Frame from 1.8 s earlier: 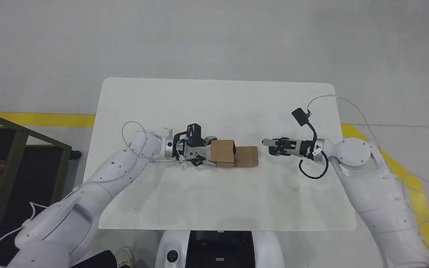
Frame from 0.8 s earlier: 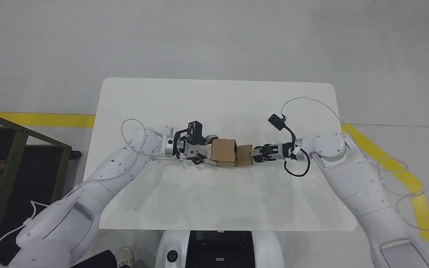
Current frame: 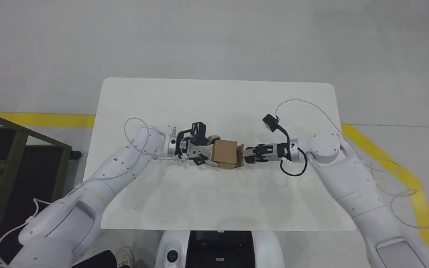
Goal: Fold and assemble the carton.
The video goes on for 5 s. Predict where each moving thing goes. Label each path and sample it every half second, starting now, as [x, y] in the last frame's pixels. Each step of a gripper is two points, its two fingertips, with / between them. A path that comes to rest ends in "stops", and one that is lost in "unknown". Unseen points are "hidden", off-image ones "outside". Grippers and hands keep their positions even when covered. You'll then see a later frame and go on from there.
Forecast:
robot's right gripper: [241, 153]/[243, 155] [237, 155]/[240, 158] [239, 153]/[241, 157] [240, 154]/[241, 156] [239, 154]/[241, 157] [239, 154]/[241, 157] [236, 155]/[238, 157] [238, 154]/[240, 156] [236, 153]/[238, 155] [232, 153]/[235, 155] [237, 150]/[241, 153]

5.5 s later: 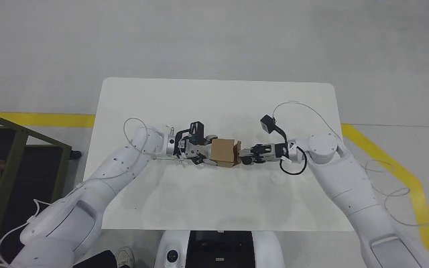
robot's right gripper: [238, 153]/[240, 157] [237, 154]/[239, 157] [236, 154]/[238, 156] [235, 153]/[237, 155] [231, 153]/[233, 155] [231, 153]/[235, 156] [234, 153]/[238, 155] [229, 153]/[235, 156] [228, 150]/[235, 154] [228, 157]/[235, 160] [225, 159]/[232, 162]

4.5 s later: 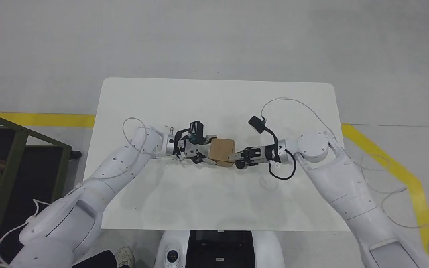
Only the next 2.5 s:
robot's left gripper: [217, 139]/[216, 164] [217, 139]/[217, 164] [214, 131]/[214, 166] [208, 120]/[210, 158] [187, 94]/[199, 124] [171, 79]/[189, 105]
robot's right gripper: [228, 158]/[234, 161] [225, 159]/[232, 162] [237, 145]/[250, 154] [248, 135]/[258, 141] [266, 110]/[277, 109] [285, 90]/[302, 87]

